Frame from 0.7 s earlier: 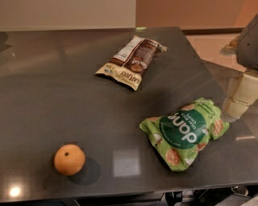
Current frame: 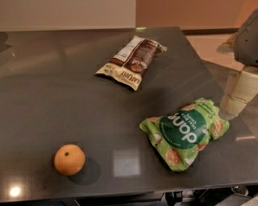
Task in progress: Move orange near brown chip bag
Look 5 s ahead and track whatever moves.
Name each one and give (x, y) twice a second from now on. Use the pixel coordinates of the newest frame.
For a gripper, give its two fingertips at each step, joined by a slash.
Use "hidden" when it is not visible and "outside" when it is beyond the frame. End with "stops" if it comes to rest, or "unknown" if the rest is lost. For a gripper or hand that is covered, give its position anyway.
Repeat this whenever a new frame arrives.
orange: (69, 160) (69, 160) (69, 160) (69, 160) (69, 160) (69, 160) (69, 160) (69, 160) (70, 161) (74, 152) (93, 123)
robot gripper: (225, 117)/(219, 50) (203, 112)/(194, 47) (177, 122)/(164, 55) (148, 138)/(131, 69) (119, 155)/(98, 83) (105, 170)/(82, 98) (91, 184)/(67, 113) (80, 190)/(57, 129) (72, 178)/(61, 147) (76, 169)/(66, 139) (93, 138)/(88, 113)

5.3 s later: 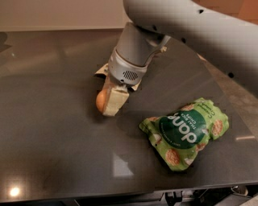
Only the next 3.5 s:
orange: (108, 101) (129, 90) (145, 85) (152, 81) (150, 79) (148, 78) stops
robot gripper: (108, 115)/(105, 92) (126, 102)/(128, 82) (139, 95)/(146, 76) (145, 91)/(153, 73) (144, 88)/(152, 71) (142, 87)/(150, 70) (141, 88)/(149, 72) (141, 89)/(149, 72)

